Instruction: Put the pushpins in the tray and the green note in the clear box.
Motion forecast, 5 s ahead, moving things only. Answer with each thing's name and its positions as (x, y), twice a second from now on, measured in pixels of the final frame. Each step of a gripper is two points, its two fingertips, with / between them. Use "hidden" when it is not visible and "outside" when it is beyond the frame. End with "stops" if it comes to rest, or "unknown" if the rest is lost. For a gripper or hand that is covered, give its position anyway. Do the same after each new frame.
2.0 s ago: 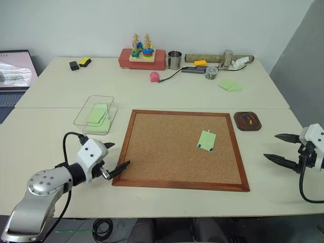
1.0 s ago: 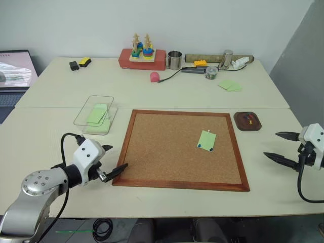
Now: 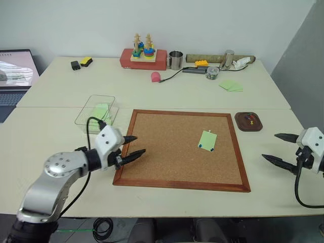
white pushpin: (209, 131) (209, 131) (209, 131) (209, 131) (209, 131) (209, 131) (209, 131) (209, 130) (208, 128) (214, 124) (230, 120)
left gripper: (138, 138)/(146, 150) (156, 141)/(161, 149) (174, 144)/(176, 148) (181, 146)/(182, 147) stops
right gripper: (274, 135)/(261, 154) (255, 128)/(242, 146) (235, 120)/(223, 137) (222, 120)/(211, 134) (216, 124)/(209, 133) (210, 127)/(207, 132) (208, 129)/(206, 132) (208, 129)/(207, 131) (207, 127)/(206, 129) (213, 123)/(212, 125) (230, 119)/(228, 121)

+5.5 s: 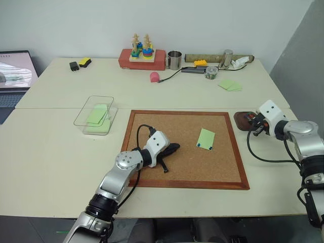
blue pushpin: (211, 148) (211, 148) (211, 148) (211, 148) (211, 148) (209, 145) (220, 135) (240, 120) (248, 121) hidden (252, 126)
right gripper: (246, 115)/(245, 117) (249, 110)/(244, 119) (239, 121)/(232, 129) (217, 136)/(212, 146) (210, 146)/(209, 148) (209, 144)/(208, 146) (220, 134)/(219, 136) (240, 119)/(238, 121) (248, 115)/(243, 119) (244, 109)/(236, 119) (212, 128)/(205, 141)

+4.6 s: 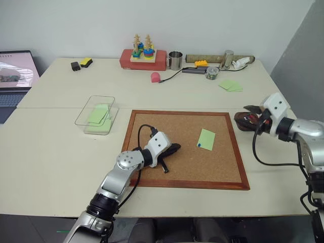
blue pushpin: (199, 145) (199, 145) (198, 143) (197, 142) (196, 138) (199, 134) (194, 135) (190, 139) (187, 140) (199, 134) (243, 114)
green paper note: (206, 139) (206, 139) (206, 138) (205, 136) (203, 132) (206, 124) (200, 121) (194, 124) (191, 126) (186, 125) (183, 122)
left gripper: (180, 145)/(181, 146) (180, 145)/(181, 146) (180, 145)/(181, 146) (180, 145)/(181, 146) (178, 142)/(179, 144) (171, 130)/(176, 134) (178, 122)/(190, 126) (188, 123)/(198, 127) (191, 125)/(195, 127) (189, 124)/(190, 125) (185, 121)/(186, 122)
right gripper: (243, 107)/(234, 119) (205, 133)/(198, 146) (201, 137)/(196, 145) (198, 139)/(196, 143) (195, 137)/(194, 139) (198, 133)/(197, 135) (193, 134)/(193, 136) (189, 138)/(189, 141) (186, 139)/(186, 141) (197, 132)/(197, 135) (243, 112)/(240, 114)

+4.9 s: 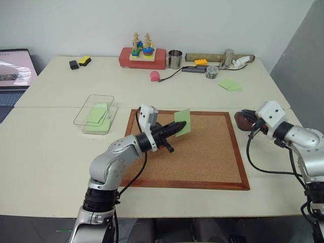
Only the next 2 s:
blue pushpin: (241, 113) (248, 119) (246, 123) (246, 123) hidden
green paper note: (183, 123) (183, 120) (175, 117) (131, 102) (87, 104)
left gripper: (185, 121)/(186, 123) (186, 119)/(187, 121) (178, 116)/(179, 117) (134, 102)/(135, 103) (89, 103)/(91, 104)
right gripper: (241, 111)/(239, 113) (250, 114)/(245, 118) (248, 109)/(238, 121) (217, 97)/(211, 112) (184, 99)/(180, 117)

